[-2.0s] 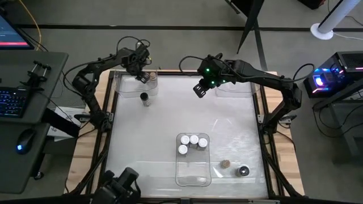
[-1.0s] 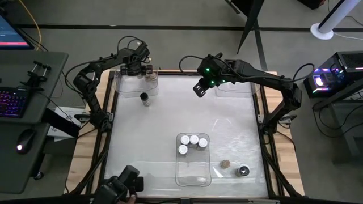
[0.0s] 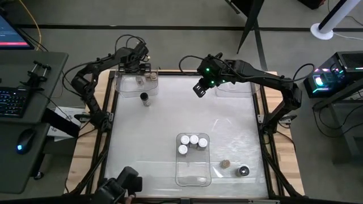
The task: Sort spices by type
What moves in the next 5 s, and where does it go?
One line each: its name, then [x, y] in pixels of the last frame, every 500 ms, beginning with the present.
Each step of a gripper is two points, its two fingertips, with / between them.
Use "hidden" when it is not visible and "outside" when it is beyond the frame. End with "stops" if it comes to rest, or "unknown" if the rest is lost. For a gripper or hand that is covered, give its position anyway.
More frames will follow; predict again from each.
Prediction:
small spice jar with tan lid: [225, 164] [225, 164] [225, 164] [225, 164] [225, 164] [225, 164] [225, 162] [224, 152] [223, 142] [223, 136] hidden
robot's left gripper: [133, 72]/[140, 72] [140, 78]/[141, 78] [139, 84]/[139, 84] [139, 79]/[139, 79] [140, 74]/[140, 74] [154, 88]/[154, 88] [160, 93]/[160, 93] stops
robot's right gripper: [198, 84]/[198, 84] [197, 84]/[197, 84] [196, 91]/[196, 91] [195, 93]/[195, 93] [192, 92]/[192, 92] [210, 103]/[210, 103] [227, 157]/[227, 157] [227, 164]/[227, 164] [226, 156]/[226, 156] [216, 120]/[216, 120] [179, 110]/[179, 110]

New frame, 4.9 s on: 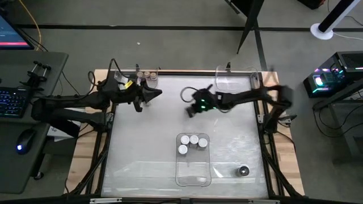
small spice jar with tan lid: hidden [167, 114] hidden hidden hidden hidden hidden [135, 80] stops
robot's left gripper: [162, 91]/[162, 91] [162, 92]/[162, 93] [165, 98]/[165, 108] [167, 105]/[168, 114] [167, 109]/[167, 118] [164, 97]/[165, 102] [130, 73]/[134, 75] [130, 79]/[134, 79] [130, 77]/[135, 77] [129, 76]/[139, 75] [128, 71]/[137, 71]
robot's right gripper: [187, 110]/[187, 110] [172, 100]/[172, 100] [202, 80]/[202, 80] [213, 77]/[213, 77] [213, 77]/[213, 77] [212, 75]/[212, 75] [209, 76]/[209, 76] [200, 74]/[200, 74] stops

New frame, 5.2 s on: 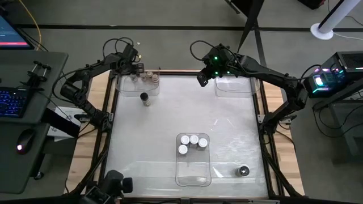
robot's left gripper: [129, 72]/[133, 72] [128, 73]/[128, 73] [128, 73]/[128, 73] [132, 74]/[132, 74] [131, 68]/[131, 68] [152, 79]/[152, 79] [154, 81]/[154, 81] [156, 81]/[156, 81] [155, 78]/[155, 78] [155, 80]/[155, 80] [151, 75]/[151, 75]

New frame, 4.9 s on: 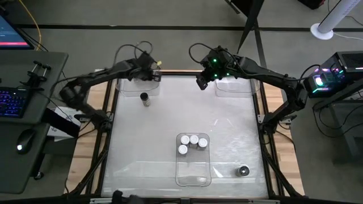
black-capped jar of green spice: [145, 99] [145, 99] [145, 99] [145, 99] [145, 99] [145, 99] [145, 99] [146, 99] [148, 99] [154, 100] [162, 100]
robot's left gripper: [152, 76]/[152, 76] [149, 96]/[149, 96] [144, 90]/[149, 96] [143, 88]/[151, 96] [141, 93]/[149, 100] [140, 91]/[146, 98] [141, 94]/[141, 94] [144, 94]/[144, 94] [148, 93]/[148, 93] [154, 94]/[154, 94] [159, 95]/[159, 95]
robot's right gripper: [196, 77]/[196, 77] [196, 77]/[196, 77] [197, 77]/[197, 77] [197, 77]/[197, 77] [197, 77]/[197, 77] [197, 77]/[197, 77] [197, 77]/[197, 77] [197, 77]/[197, 77] [197, 77]/[197, 77] [207, 79]/[207, 79] [211, 77]/[211, 77]

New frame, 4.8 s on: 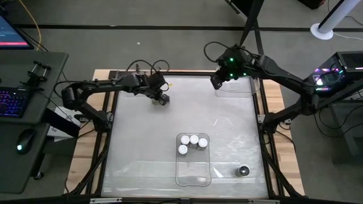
black-capped jar of green spice: [159, 101] [166, 100] [166, 100] [168, 99] [171, 100] [175, 101] [177, 101] [172, 101] [176, 100] [186, 94] [199, 88]
robot's left gripper: [161, 94]/[161, 94] [158, 96]/[158, 96] [158, 97]/[158, 97] [157, 98]/[157, 98] [151, 104]/[151, 104] [145, 107]/[145, 107] [143, 105]/[143, 105] [144, 105]/[144, 105] [144, 105]/[144, 105] [148, 101]/[148, 101] [169, 92]/[170, 94]
robot's right gripper: [211, 77]/[211, 77] [211, 77]/[211, 77] [211, 77]/[211, 77] [211, 77]/[211, 77] [204, 77]/[204, 77] [182, 93]/[186, 91] [176, 100]/[185, 99] [168, 99]/[177, 99] [173, 103]/[182, 100] [188, 97]/[192, 94] [209, 81]/[213, 77]

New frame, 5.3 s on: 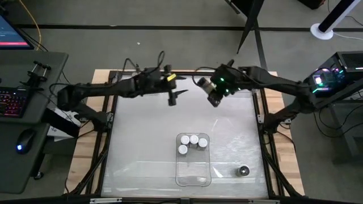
black-capped jar of green spice: [206, 86] [206, 86] [204, 90] [201, 94] [196, 95] [184, 88] [180, 84] [178, 82] stops
robot's left gripper: [185, 80]/[187, 90] [195, 78]/[197, 90] [199, 86]/[199, 98] [200, 93]/[199, 102] [191, 90]/[191, 97] [177, 84]/[178, 90] [182, 85]/[182, 91] [176, 80]/[177, 87] [173, 80]/[174, 86] [178, 80]/[178, 87] [179, 81]/[179, 87]
robot's right gripper: [209, 94]/[213, 90] [210, 94]/[213, 90] [209, 102]/[210, 96] [206, 104]/[206, 99] [204, 102]/[208, 88] [185, 92]/[188, 78] [180, 93]/[182, 82] [184, 93]/[186, 83] [182, 89]/[185, 79] [177, 92]/[178, 82] [178, 89]/[179, 84]

